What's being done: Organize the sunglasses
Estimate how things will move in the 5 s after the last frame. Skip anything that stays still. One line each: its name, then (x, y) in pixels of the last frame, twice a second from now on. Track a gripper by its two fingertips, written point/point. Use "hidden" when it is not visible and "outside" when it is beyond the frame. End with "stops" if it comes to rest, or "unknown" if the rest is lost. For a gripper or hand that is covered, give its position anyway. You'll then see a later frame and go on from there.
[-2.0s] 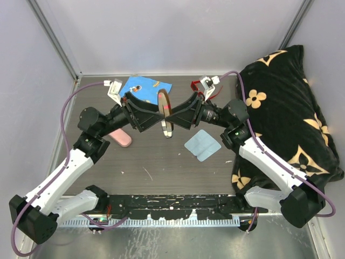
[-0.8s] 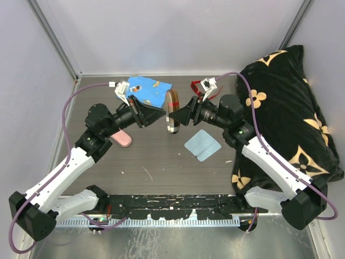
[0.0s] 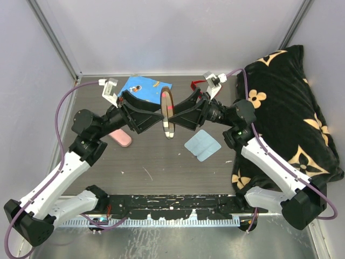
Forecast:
plaid glasses case: (168, 113) (167, 112) (166, 112) (165, 112) (164, 112) (170, 109) hidden hidden (168, 136) (165, 144) (164, 149)
robot's left gripper: (161, 106)/(163, 114) (165, 102)/(166, 110) (167, 104)/(168, 110) (159, 103)/(164, 108) (155, 105)/(162, 109) (145, 104)/(158, 109) (126, 87)/(145, 84) (116, 71)/(133, 64) (115, 69)/(131, 61) (112, 71)/(128, 64) (110, 69)/(126, 62)
robot's right gripper: (169, 118)/(168, 110) (169, 119)/(168, 111) (169, 119)/(168, 111) (167, 115)/(171, 108) (167, 116)/(173, 110) (172, 111)/(179, 107) (183, 119)/(196, 116) (175, 132)/(186, 123) (167, 142)/(172, 130) (165, 149)/(167, 137) (163, 154)/(165, 138)

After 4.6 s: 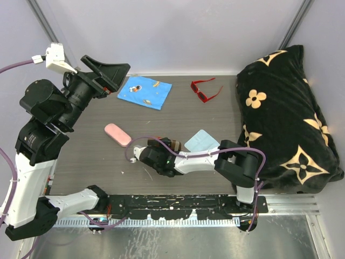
plaid glasses case: (164, 146) (164, 151) hidden (163, 152) (163, 152) (163, 152) (163, 153) (160, 150) (160, 139) (160, 135) (160, 135)
robot's left gripper: (112, 70)/(128, 64) (110, 69)/(126, 61) (112, 68)/(128, 60) (113, 66)/(129, 59) (118, 97)/(137, 92) (113, 118)/(132, 114) (114, 127)/(134, 123) (114, 130)/(134, 125) (114, 133)/(133, 129) (114, 137)/(134, 132) (115, 140)/(135, 136)
robot's right gripper: (165, 149)/(166, 138) (161, 155)/(164, 138) (159, 152)/(169, 135) (180, 137)/(197, 134) (177, 146)/(189, 148) (177, 151)/(185, 153) (178, 152)/(181, 152) (176, 148)/(177, 148) (176, 138)/(177, 138) (175, 133)/(176, 132) (174, 126)/(179, 126)

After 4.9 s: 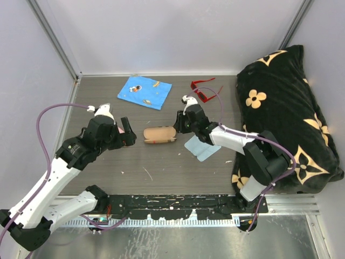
light blue cleaning cloth: (203, 145) (203, 145) (203, 145) (202, 146) (196, 152) (189, 160) (182, 166) stops
robot's left gripper: (115, 140)/(135, 136) (122, 148)/(142, 143) (125, 153)/(144, 150) (124, 152)/(142, 149) (121, 151)/(139, 148) (119, 153)/(138, 149) (134, 155)/(152, 153) (143, 151)/(161, 150) stops
robot's right gripper: (174, 126)/(179, 125) (187, 133)/(194, 133) (188, 146)/(195, 145) (185, 147)/(190, 146) (178, 160)/(179, 159) (171, 176)/(176, 171) (192, 147)/(198, 146) (192, 155)/(198, 153) (192, 153)/(196, 152) (192, 154)/(194, 153) (192, 154)/(193, 154)

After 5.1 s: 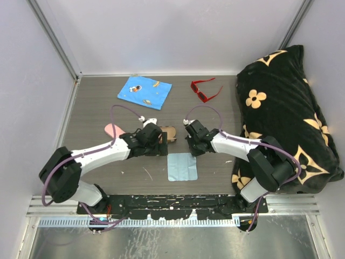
robot's left gripper: (149, 152)/(166, 152) (161, 153)/(173, 154) (164, 155)/(171, 156) (166, 154)/(170, 155) (168, 154)/(173, 155) (169, 155)/(171, 155) (170, 154)/(170, 154) (169, 156)/(170, 156) (172, 157)/(172, 157) (173, 147)/(173, 147) (171, 155)/(171, 155)

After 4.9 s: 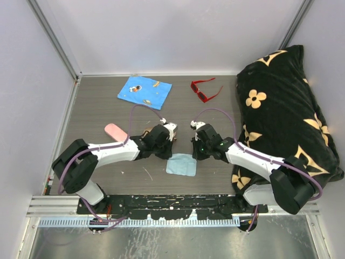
robot's left gripper: (171, 155)/(171, 155) (171, 156)/(172, 157) (171, 161)/(172, 161) (171, 163)/(172, 163) (166, 160)/(171, 163) (165, 160)/(172, 163) (165, 158)/(173, 160) (169, 159)/(174, 160) (168, 159)/(175, 161) (165, 159)/(172, 161) (169, 162)/(171, 162)
robot's right gripper: (194, 156)/(194, 156) (193, 163)/(193, 163) (193, 166)/(193, 166) (193, 168)/(194, 168) (193, 164)/(198, 162) (192, 163)/(201, 162) (192, 164)/(201, 163) (191, 165)/(199, 165) (192, 165)/(198, 165) (192, 165)/(197, 164) (193, 164)/(195, 164)

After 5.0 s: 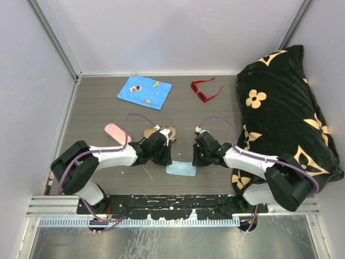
light blue cleaning cloth: (181, 168) (178, 165) (167, 151) (161, 141) (160, 136) (161, 135) stops
robot's left gripper: (168, 162)/(171, 162) (167, 159)/(167, 159) (157, 147)/(157, 147) (149, 138)/(149, 138) (147, 133)/(148, 133) (148, 131)/(149, 131) (148, 132)/(148, 132) (147, 131)/(147, 131) (147, 132)/(147, 132) (147, 129)/(148, 129) (146, 128)/(148, 128)
robot's right gripper: (193, 164)/(195, 164) (191, 162)/(191, 162) (176, 144)/(176, 144) (168, 133)/(168, 133) (171, 130)/(171, 130) (172, 130)/(172, 130) stops

